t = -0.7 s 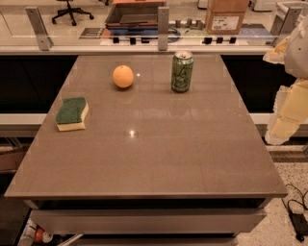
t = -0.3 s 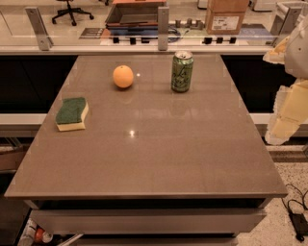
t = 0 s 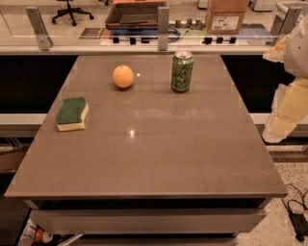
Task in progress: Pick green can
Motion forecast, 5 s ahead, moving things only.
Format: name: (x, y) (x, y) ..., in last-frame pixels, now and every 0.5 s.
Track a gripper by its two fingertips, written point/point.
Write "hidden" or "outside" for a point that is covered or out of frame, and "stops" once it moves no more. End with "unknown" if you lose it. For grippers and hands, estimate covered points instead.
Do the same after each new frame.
robot gripper with yellow fingers: (270, 139)/(264, 56) (258, 132)/(263, 54) (239, 127)/(257, 56) (220, 122)/(248, 58) (204, 117)/(239, 62) (199, 106)/(239, 56) (197, 101)/(238, 54) (190, 94)/(230, 51) (181, 86)/(219, 47) (173, 86)/(208, 50) (171, 87)/(203, 54)

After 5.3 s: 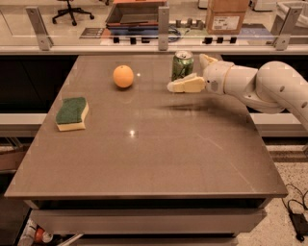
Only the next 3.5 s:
green soda can: (182, 72) (182, 72) (182, 72) (178, 73) (176, 73) (175, 74) (175, 70) (175, 66)
robot gripper with yellow fingers: (170, 87)/(201, 56) (167, 84)/(195, 56) (165, 82)/(189, 57) (166, 75)/(180, 61) (166, 74)/(178, 61) (164, 74)/(176, 61) (164, 71)/(176, 58) (164, 68)/(177, 54)

